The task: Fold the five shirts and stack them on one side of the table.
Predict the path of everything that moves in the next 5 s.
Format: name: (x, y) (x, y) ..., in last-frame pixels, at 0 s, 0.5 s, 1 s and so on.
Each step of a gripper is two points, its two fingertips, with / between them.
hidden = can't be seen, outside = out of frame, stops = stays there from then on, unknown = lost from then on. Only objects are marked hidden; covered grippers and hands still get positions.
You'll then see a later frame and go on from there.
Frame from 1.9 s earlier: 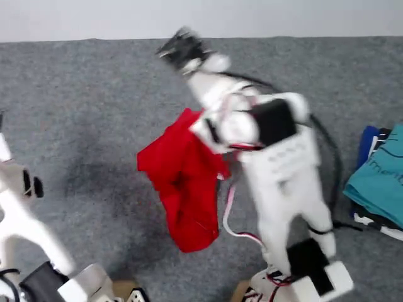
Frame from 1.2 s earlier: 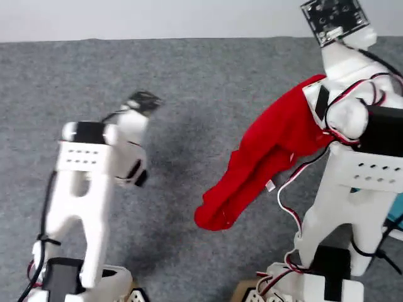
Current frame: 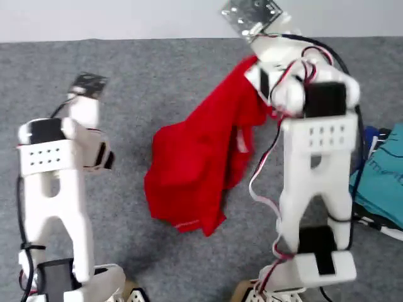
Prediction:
red t-shirt: (205, 154) (214, 157) (214, 157) (214, 157) (214, 157) (218, 150) (215, 131) (209, 134) (204, 148) (198, 157) (198, 157)
left gripper: (108, 167)/(112, 157) (179, 186)/(183, 176) (209, 227)/(212, 216) (208, 221)/(206, 208) (207, 215)/(205, 207) (185, 169)/(186, 165) (141, 115)/(142, 110) (121, 137)/(122, 132) (125, 181)/(127, 176) (133, 204)/(134, 196) (136, 200)/(135, 186)
right gripper: (262, 65)/(264, 61) (283, 100)/(285, 96) (283, 102)/(285, 98) (283, 102)/(285, 98) (283, 102)/(285, 98) (284, 101)/(286, 96) (297, 85)/(299, 80) (292, 81)/(294, 76) (271, 95)/(273, 90) (254, 108)/(256, 104) (254, 108)/(256, 104)

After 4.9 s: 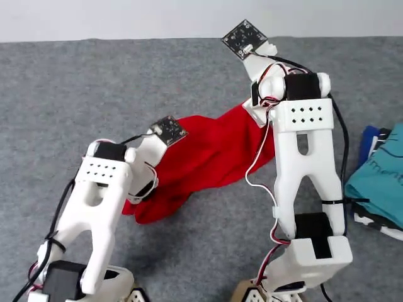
red t-shirt: (198, 157) (198, 157) (201, 135) (203, 105) (199, 112) (201, 151) (205, 182) (198, 169) (199, 170) (202, 187) (204, 195)
left gripper: (139, 200)/(137, 184) (125, 198)/(127, 193) (117, 138)/(118, 132) (63, 65)/(64, 59) (14, 58)/(13, 52) (25, 99)/(24, 93) (62, 126)/(62, 119) (94, 107)/(95, 101) (114, 113)/(115, 108) (111, 154)/(112, 150) (111, 196)/(111, 192)
right gripper: (254, 108)/(256, 104) (254, 108)/(256, 104) (284, 81)/(286, 76) (353, 48)/(356, 42) (397, 58)/(399, 52) (384, 88)/(386, 82) (340, 105)/(342, 98) (275, 94)/(277, 89) (274, 96)/(276, 92) (281, 131)/(283, 126) (288, 166)/(290, 162)

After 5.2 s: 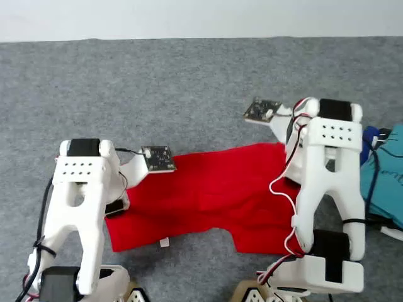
red t-shirt: (205, 196) (205, 196) (205, 196) (205, 196) (203, 193) (199, 186) stops
left gripper: (112, 215)/(112, 211) (112, 208)/(111, 197) (112, 200)/(110, 186) (112, 192)/(110, 177) (112, 177)/(110, 165) (108, 159)/(107, 150) (105, 148)/(107, 139) (105, 151)/(109, 141) (116, 181)/(120, 174) (107, 181)/(111, 173) (107, 181)/(111, 173)
right gripper: (290, 182)/(292, 177) (295, 176)/(299, 165) (289, 168)/(295, 156) (276, 159)/(282, 150) (269, 155)/(276, 148) (270, 148)/(276, 141) (273, 138)/(278, 132) (267, 141)/(273, 136) (259, 186)/(266, 182) (258, 222)/(267, 216) (261, 224)/(268, 218)

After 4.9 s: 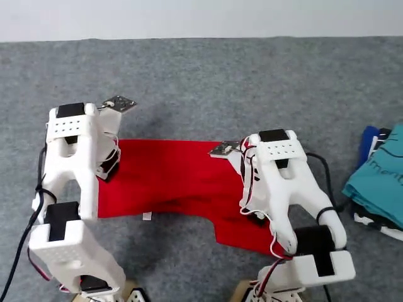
left gripper: (107, 181)/(111, 173) (107, 181)/(111, 173) (107, 180)/(111, 173) (107, 180)/(111, 172) (107, 179)/(111, 172) (107, 179)/(111, 171) (107, 179)/(111, 171) (112, 178)/(116, 171) (122, 177)/(126, 169) (136, 173)/(140, 166) (199, 193)/(202, 185)
right gripper: (261, 225)/(268, 219) (261, 220)/(269, 214) (259, 217)/(266, 211) (257, 221)/(263, 216) (261, 231)/(267, 225) (263, 235)/(269, 229) (254, 218)/(260, 213) (253, 200)/(259, 195) (257, 179)/(264, 174) (273, 155)/(279, 150) (317, 166)/(322, 160)

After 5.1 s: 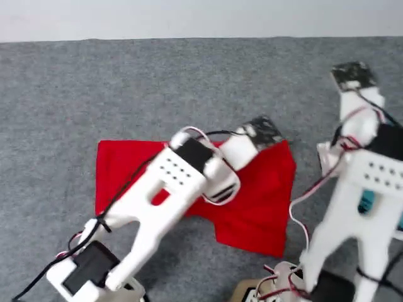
left gripper: (214, 198)/(217, 191) (243, 208)/(242, 196) (241, 202)/(240, 192) (238, 199)/(238, 189) (237, 195)/(237, 186) (240, 203)/(240, 194) (241, 207)/(242, 198) (246, 212)/(247, 204) (251, 232)/(253, 224) (244, 249)/(247, 241) (243, 251)/(246, 243)
right gripper: (327, 170)/(332, 164) (345, 186)/(349, 179) stops

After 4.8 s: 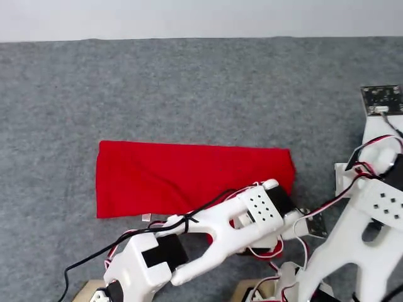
left gripper: (241, 252)/(244, 244) (247, 248)/(249, 240) (252, 244)/(254, 236) (251, 241)/(253, 234) (239, 241)/(242, 234) (231, 226)/(234, 219) (223, 194)/(225, 188) (217, 185)/(219, 179) (212, 182)/(214, 177) (205, 178)/(207, 174) (193, 169)/(195, 164)
right gripper: (345, 186)/(349, 179) (345, 186)/(349, 179) (345, 186)/(349, 179) (345, 186)/(349, 179) (345, 186)/(349, 179) (342, 190)/(346, 183) (337, 190)/(341, 183) (328, 190)/(333, 183) (319, 189)/(324, 182) (310, 189)/(315, 182) (296, 190)/(302, 183)

